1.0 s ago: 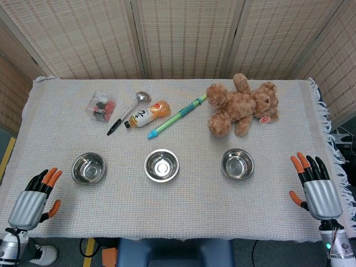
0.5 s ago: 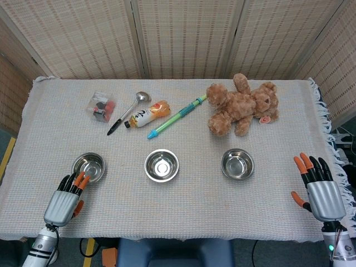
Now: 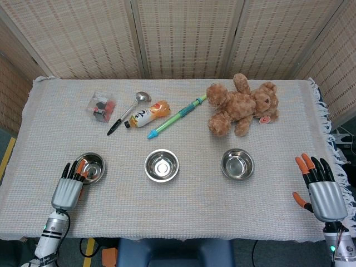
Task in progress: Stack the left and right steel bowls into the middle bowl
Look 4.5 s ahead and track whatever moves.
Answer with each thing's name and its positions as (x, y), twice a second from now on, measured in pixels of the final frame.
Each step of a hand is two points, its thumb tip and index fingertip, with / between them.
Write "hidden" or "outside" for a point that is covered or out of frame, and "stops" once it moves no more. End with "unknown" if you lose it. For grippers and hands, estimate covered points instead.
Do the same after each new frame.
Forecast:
steel bowl: (88, 169) (96, 163) (128, 162) (161, 166) stops
steel bowl: (238, 164) (238, 164) (238, 164) (238, 164) (238, 164) (238, 164) (231, 163) (197, 161) (164, 164) (161, 166)
left robot hand: (81, 194)/(84, 161) (91, 183)/(92, 160) (121, 181)/(125, 158) (150, 181)/(158, 161) (145, 182)/(159, 164) (88, 184)/(95, 160) (77, 181)/(83, 157) (69, 180)/(73, 155) (61, 180)/(64, 154) (58, 181)/(61, 155)
right robot hand: (294, 193)/(296, 157) (295, 194)/(299, 157) (298, 193)/(303, 157) (304, 192)/(311, 156) (291, 197)/(291, 161) (248, 192)/(241, 159) (234, 182)/(226, 151) (204, 180)/(192, 153) (179, 181)/(163, 156) (185, 184)/(165, 157)

